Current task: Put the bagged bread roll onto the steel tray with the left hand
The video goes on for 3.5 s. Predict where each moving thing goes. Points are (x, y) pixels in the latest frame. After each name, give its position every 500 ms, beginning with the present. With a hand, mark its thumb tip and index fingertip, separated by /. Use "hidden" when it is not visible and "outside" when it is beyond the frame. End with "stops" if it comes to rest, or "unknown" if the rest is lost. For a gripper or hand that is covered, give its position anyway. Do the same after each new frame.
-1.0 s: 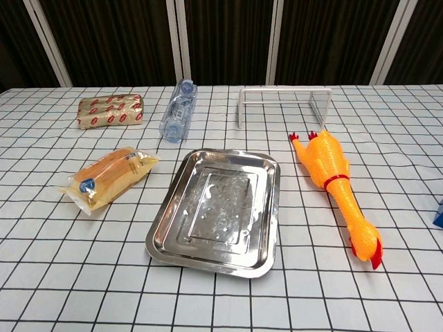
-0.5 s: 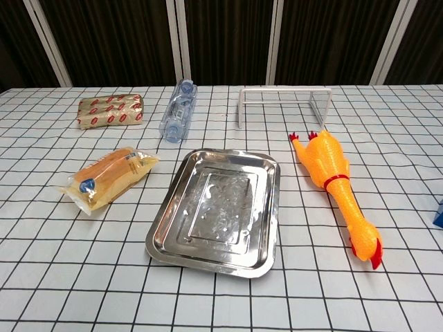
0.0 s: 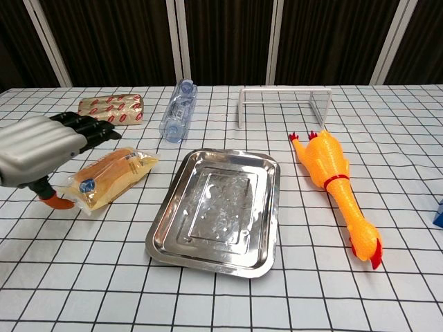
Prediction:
bagged bread roll: (109, 178) (107, 177) (107, 174) (97, 170) (141, 162) (224, 176) (240, 188) (240, 188)
left robot hand: (72, 205)/(120, 136) (89, 205)/(131, 145) (94, 203)/(133, 145) (80, 204)/(127, 133) (125, 196)/(168, 129) (206, 205)/(253, 138) (166, 205)/(218, 125) (100, 201)/(152, 109)

